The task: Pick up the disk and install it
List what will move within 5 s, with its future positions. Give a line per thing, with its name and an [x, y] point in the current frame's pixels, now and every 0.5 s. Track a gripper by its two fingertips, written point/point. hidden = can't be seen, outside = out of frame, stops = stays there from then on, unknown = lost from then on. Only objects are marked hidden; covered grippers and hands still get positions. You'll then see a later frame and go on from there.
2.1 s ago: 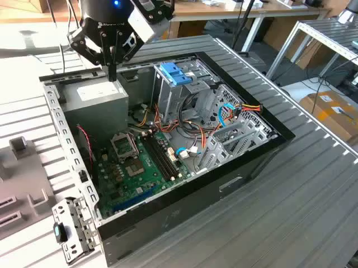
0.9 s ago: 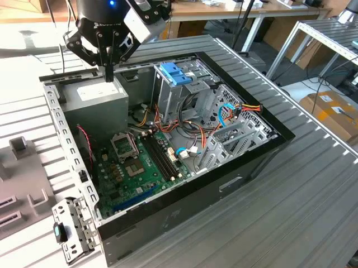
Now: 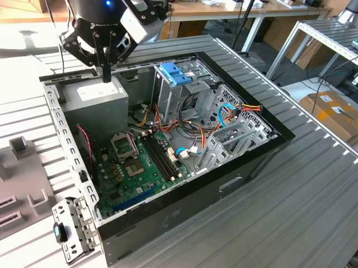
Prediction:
gripper: [108, 81]/[107, 81] [106, 81]/[106, 81] [105, 82]/[105, 82] [103, 82]/[103, 82] [102, 82]/[102, 82] [100, 83]/[100, 83] [98, 83]/[98, 83] [96, 84]/[96, 84] [95, 84]/[94, 84] [92, 84]/[92, 85] [90, 85]/[90, 85]

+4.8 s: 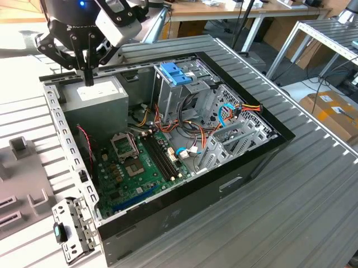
gripper: [91, 85]/[91, 85] [88, 85]/[88, 85] [85, 86]/[85, 86] [82, 87]/[82, 87] [80, 87]/[80, 87] [77, 88]/[77, 88] [75, 88]/[74, 88] [71, 89]/[71, 89] [67, 90]/[67, 90] [64, 91]/[64, 91] [61, 91]/[60, 92]

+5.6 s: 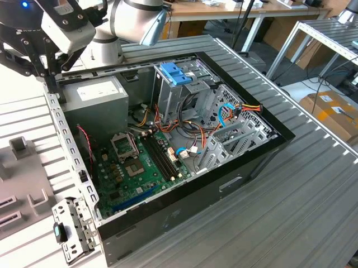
gripper: [56, 93]/[56, 93] [51, 94]/[51, 94] [46, 95]/[46, 95] [43, 96]/[42, 96] [39, 96]/[39, 96] [35, 97]/[35, 97] [31, 98]/[31, 98] [28, 99]/[28, 99] [24, 100]/[24, 100] [19, 101]/[19, 101] [13, 102]/[13, 102]

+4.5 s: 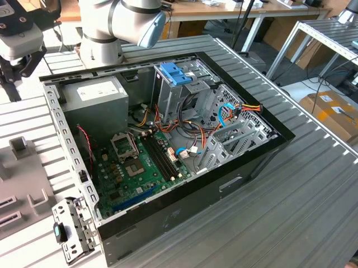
gripper: [19, 101]/[19, 101] [13, 102]/[13, 102] [7, 103]/[7, 103] [2, 105]/[2, 105] outside outside outside outside outside outside outside

